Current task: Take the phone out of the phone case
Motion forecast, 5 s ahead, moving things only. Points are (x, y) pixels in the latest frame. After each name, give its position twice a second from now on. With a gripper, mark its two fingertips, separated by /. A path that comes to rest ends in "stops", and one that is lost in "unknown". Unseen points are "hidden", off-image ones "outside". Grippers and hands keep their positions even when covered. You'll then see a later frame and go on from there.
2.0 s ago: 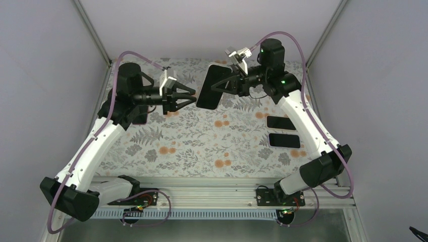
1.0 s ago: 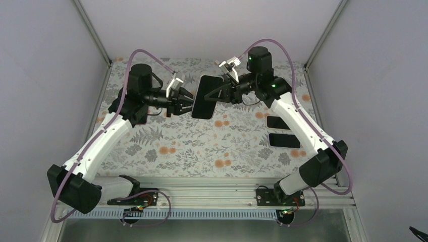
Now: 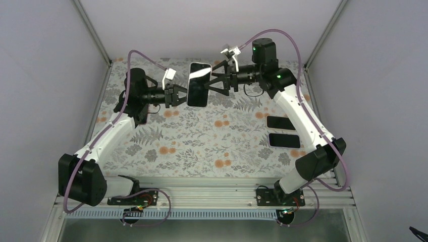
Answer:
black phone: (199, 85) (192, 77) (187, 77) (184, 79) (184, 80) (183, 82) (183, 83) (183, 84) (183, 84) (182, 85) hidden
clear phone case with white ring: (199, 85) (192, 77) (187, 77) (184, 79) (184, 80) (183, 82) (183, 83) (183, 84) (183, 84) (182, 85) hidden
robot's left gripper: (195, 94)/(195, 94) (189, 85)/(190, 85) (186, 87)/(186, 86) (186, 88)/(186, 87) (185, 90)/(185, 89) stops
robot's right gripper: (205, 86)/(207, 73) (200, 81)/(211, 67) (187, 95)/(197, 80) (185, 90)/(193, 78) (183, 93)/(190, 81) (184, 97)/(190, 87) (185, 95)/(190, 85) (185, 93)/(189, 84) (186, 92)/(189, 84) (187, 88)/(187, 87) (189, 88)/(189, 87)

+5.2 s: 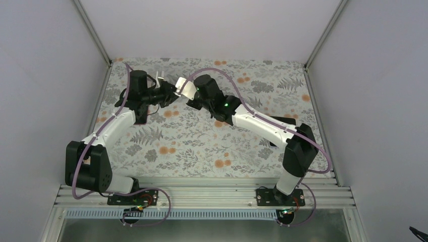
black phone: hidden hidden (217, 46) (222, 46) (219, 48) (218, 52) (217, 54) (216, 55) (215, 49) (214, 40) (211, 27)
clear phone case with white ring: hidden hidden (177, 83) (182, 73) (176, 84) (166, 86) stops
robot's left gripper: (183, 92)/(184, 90) (181, 92)/(182, 91) (175, 101)/(176, 100) (178, 81)/(180, 81) (172, 91)/(174, 91) (163, 93)/(164, 92) (162, 90)/(163, 90) (161, 91)/(165, 91) (155, 90)/(165, 90) (142, 53)/(162, 54) (145, 29)/(162, 28)
robot's right gripper: (189, 86)/(189, 86) (193, 80)/(193, 79) (223, 50)/(224, 50) (230, 56)/(231, 56) (228, 58)/(229, 57) (227, 61)/(228, 61) (225, 63)/(226, 63) (225, 63)/(226, 63) (224, 63)/(225, 63) (225, 49)/(225, 48) (217, 37)/(218, 36)

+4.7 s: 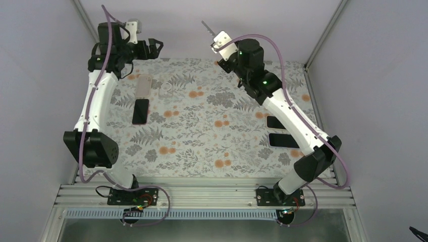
black phone: (212, 33) (210, 23) (203, 32) (200, 35) (198, 39) (197, 42) (191, 44) (171, 57) (168, 78) (165, 100) (164, 113)
robot's left gripper: (143, 44)/(162, 44) (152, 23)/(164, 21) (176, 37)/(183, 32) (188, 44)/(193, 40) (191, 44)/(193, 42) (193, 47)/(194, 46) (188, 48)/(189, 47) (167, 59)/(168, 59) (161, 95)/(162, 95) (160, 113)/(161, 112) (160, 112)/(161, 112)
robot's right gripper: (222, 44)/(223, 43) (214, 35)/(215, 34) (205, 47)/(206, 47) (201, 52)/(201, 51) (199, 56)/(199, 56) (198, 60)/(198, 60) (196, 67)/(203, 57) (198, 74)/(210, 57) (200, 86)/(213, 66) stops

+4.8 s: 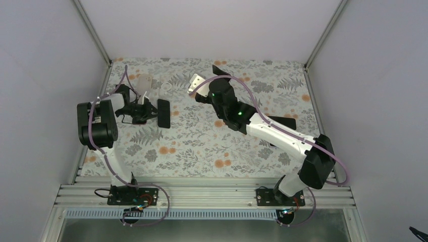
robot's left gripper: (160, 114)/(161, 114) (161, 112)/(161, 111) (161, 113)/(162, 113) (158, 115)/(161, 113) (152, 112)/(159, 110) (141, 86)/(157, 87) (152, 66)/(167, 73) (155, 71)/(170, 77) stops
robot's right gripper: (200, 86)/(214, 67) (201, 85)/(214, 66) (200, 85)/(214, 66) (199, 86)/(213, 67) (199, 85)/(213, 66) (212, 86)/(227, 67) (250, 100)/(265, 84) (281, 123)/(295, 116) (282, 130)/(292, 127) (287, 130)/(296, 127) (292, 133)/(301, 130)

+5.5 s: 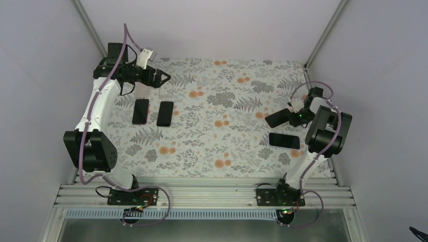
black phone in pale case: (279, 118) (260, 107) (252, 97) (236, 106) (231, 108) (230, 108) (220, 110) (217, 109) (221, 103) stops
robot's left gripper: (155, 71)/(170, 77) (155, 71)/(170, 77) (155, 70)/(170, 76) (154, 70)/(169, 76) (148, 67)/(166, 74) (142, 65)/(162, 70) stops
robot's right gripper: (290, 123)/(295, 122) (266, 116)/(271, 113) (262, 99)/(266, 96) (240, 100)/(248, 94) (235, 107)/(248, 101) (226, 115)/(239, 108) (215, 120)/(227, 110) (216, 119)/(229, 108) (230, 114)/(244, 106) (220, 108)/(234, 99) (219, 111)/(233, 103)

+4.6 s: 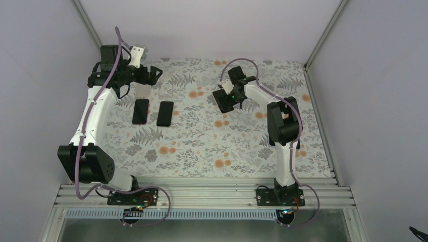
black phone in pale case: (223, 101) (223, 102) (223, 101) (222, 102) (213, 101) (204, 103) (199, 106) (199, 105) (198, 106) (195, 111) (199, 120)
robot's left gripper: (142, 67)/(162, 72) (141, 67)/(160, 71) (129, 63)/(151, 68) (136, 65)/(157, 71) (164, 92)/(176, 93) (184, 101)/(191, 98) (190, 101)/(192, 99) (191, 98)/(192, 98) (190, 94)/(190, 95) (187, 100)/(187, 102) (192, 109)/(192, 111)
robot's right gripper: (220, 108)/(234, 99) (218, 111)/(232, 102) (221, 107)/(230, 101) (221, 107)/(230, 101) (211, 105)/(220, 99) (203, 112)/(212, 104) (199, 114)/(207, 106) (199, 115)/(209, 103) (202, 111)/(212, 93) (205, 119)/(211, 102) (205, 126)/(211, 109)

